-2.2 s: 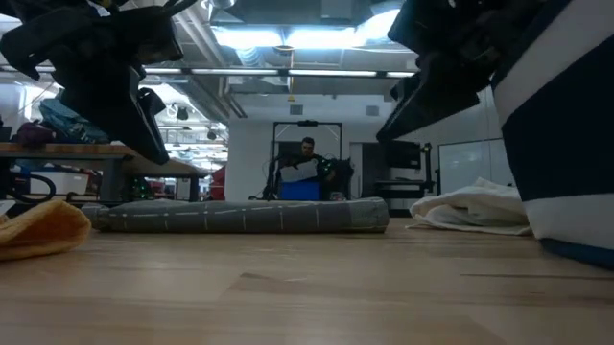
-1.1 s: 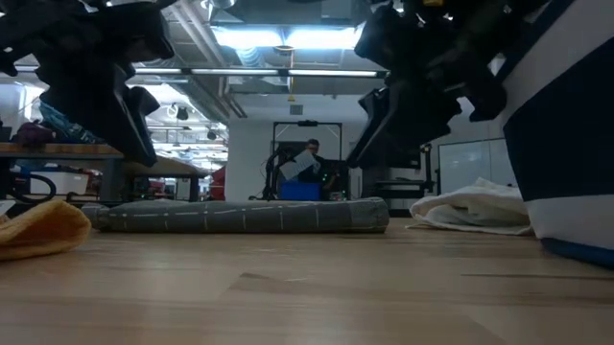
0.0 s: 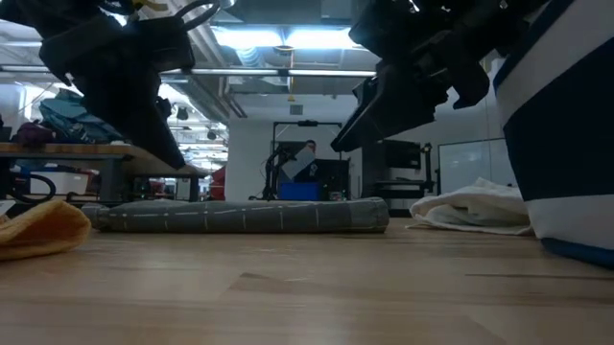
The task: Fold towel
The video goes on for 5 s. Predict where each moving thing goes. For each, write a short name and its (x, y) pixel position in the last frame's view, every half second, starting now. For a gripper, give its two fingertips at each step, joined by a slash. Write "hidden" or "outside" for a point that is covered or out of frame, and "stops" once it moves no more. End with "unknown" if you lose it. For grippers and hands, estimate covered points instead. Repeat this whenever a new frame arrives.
gray checked towel: (238, 216) (238, 216) (238, 216) (237, 217) (236, 218) (235, 219) (203, 180) (217, 172) (209, 161) (197, 149) (192, 184)
robot's left gripper: (180, 165)/(175, 161) (174, 167)/(168, 163) (160, 202)/(151, 202) (159, 219)/(150, 223) (158, 219)/(150, 223) (152, 234)/(152, 234) (123, 142)/(123, 142) (156, 130)/(156, 130) (128, 100)/(128, 100) (139, 71)/(139, 71) (145, 136)/(145, 136)
robot's right gripper: (340, 150)/(334, 150) (374, 186)/(364, 180) (374, 203)/(362, 194) (373, 214)/(359, 201) (368, 238)/(354, 221) (366, 237)/(365, 236) (374, 170)/(373, 170) (335, 131)/(335, 130) (377, 133)/(376, 133) (362, 85)/(362, 85) (327, 149)/(326, 148)

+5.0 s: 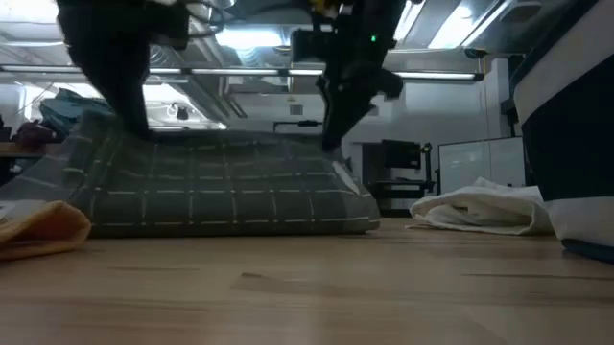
gray checked towel: (192, 184) (197, 214) stops
robot's left gripper: (145, 136)/(145, 136) (142, 159)/(144, 162) (152, 160)/(150, 165) (159, 122)/(157, 120) (160, 103)/(158, 99) (160, 115)/(159, 112) (157, 100)/(157, 95) (121, 76)/(119, 69) (125, 97)/(126, 89) (131, 93)/(132, 84) (133, 93)/(136, 85)
robot's right gripper: (327, 149)/(326, 148) (330, 162)/(327, 154) (379, 159)/(373, 157) (394, 103)/(387, 108) (400, 92)/(404, 105) (367, 111)/(376, 124) (357, 70)/(362, 86) (339, 13)/(345, 24) (340, 22)/(345, 31) (339, 26)/(344, 37) (323, 40)/(329, 52)

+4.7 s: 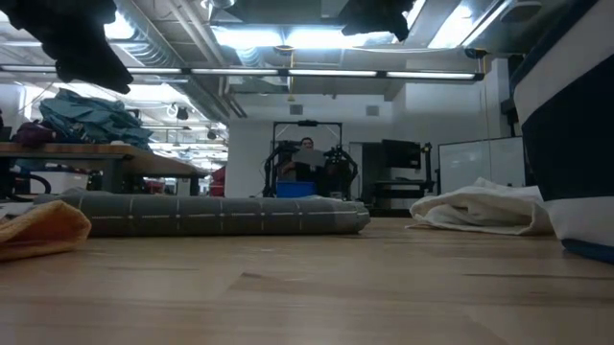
gray checked towel: (197, 215) (197, 215) (197, 215) (197, 215) (197, 215) (197, 215) (198, 214) (214, 213) (233, 212) stops
robot's left gripper: (133, 93)/(135, 85) (133, 93)/(136, 85) (134, 92)/(137, 85) (123, 118)/(129, 109) (131, 153)/(139, 144) (185, 160)/(189, 149) (236, 192)/(243, 183) (252, 220)/(264, 215) (272, 186)/(285, 181) (283, 161)/(294, 156) (281, 164)/(292, 160)
robot's right gripper: (337, 24)/(343, 36) (316, 55)/(322, 68) (375, 94)/(380, 100) (354, 123)/(362, 138) (346, 152)/(362, 169) (336, 137)/(351, 156) stops

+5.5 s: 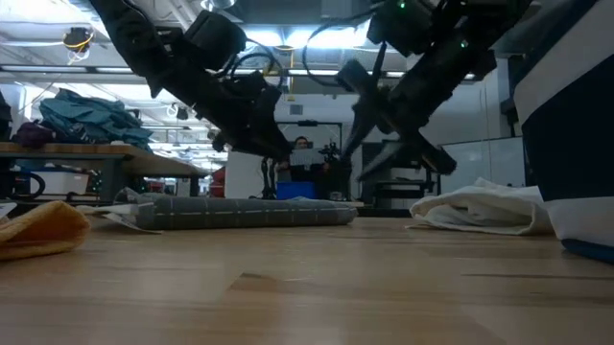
gray checked towel: (233, 212) (233, 212) (233, 212) (233, 212) (233, 212) (233, 212) (233, 212) (231, 212) (226, 212) (238, 204) (261, 190)
robot's left gripper: (281, 155)/(291, 151) (238, 163)/(245, 156) (191, 190)/(197, 186) (188, 191)/(194, 186) (178, 196)/(184, 191) (172, 216)/(178, 212) (173, 224)/(177, 220) (173, 225)/(176, 221) (178, 226)/(180, 220) (179, 225)/(180, 221) (194, 215)/(195, 214)
robot's right gripper: (339, 164)/(357, 180) (321, 180)/(338, 197) (333, 190)/(351, 205) (325, 191)/(341, 207) (313, 197)/(328, 214) (318, 208)/(334, 224) (325, 207)/(340, 223) (321, 201)/(335, 217) (322, 211)/(336, 227) (293, 210)/(305, 223) (291, 204)/(293, 206)

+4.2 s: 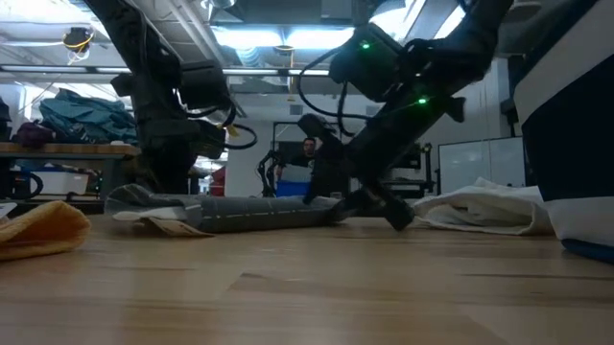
gray checked towel: (224, 212) (247, 198) (270, 184) (293, 171) (346, 164) (419, 143) (466, 152) (486, 170) (489, 195) (488, 199) (487, 200)
robot's left gripper: (179, 225)/(181, 220) (179, 223)/(180, 222) (217, 198)/(217, 197) (283, 141)/(283, 141) (329, 138)/(329, 138) (409, 110)/(409, 110) (443, 114)/(443, 114) (451, 131)/(451, 131) (447, 175)/(450, 173) (440, 182)/(453, 172) (415, 172)/(424, 161)
robot's right gripper: (308, 210)/(322, 226) (295, 211)/(297, 213) (297, 194)/(299, 195) (353, 158)/(354, 159) (416, 145)/(418, 145) (478, 131)/(480, 131) (523, 128)/(525, 128) (547, 158)/(549, 158) (546, 159)/(549, 159) (532, 159)/(568, 161) (526, 160)/(574, 161)

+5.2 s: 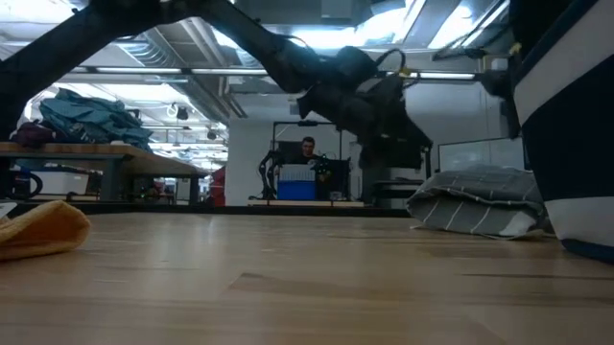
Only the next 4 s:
gray checked towel: (486, 200) (486, 200) (486, 200) (486, 200) (471, 196) (425, 191) (372, 190) (358, 191) (358, 194)
white towel: (486, 215) (486, 215) (486, 215) (486, 215) (485, 215) (444, 210) (388, 207) (375, 208) (371, 212)
robot's left gripper: (424, 156)/(431, 142) (470, 136)/(471, 126) (479, 143)/(479, 135) (483, 160)/(484, 160) (462, 230)/(462, 230) (365, 225)/(365, 225) (294, 224)/(294, 224) (294, 218)/(294, 218) (287, 225)/(287, 225)
robot's right gripper: (513, 138)/(558, 139) (478, 118)/(512, 122) (494, 125)/(523, 131) (515, 149)/(516, 149) (492, 159)/(494, 159) (466, 153)/(469, 154) (409, 154)/(412, 155) (376, 167)/(377, 168) (403, 204)/(403, 204)

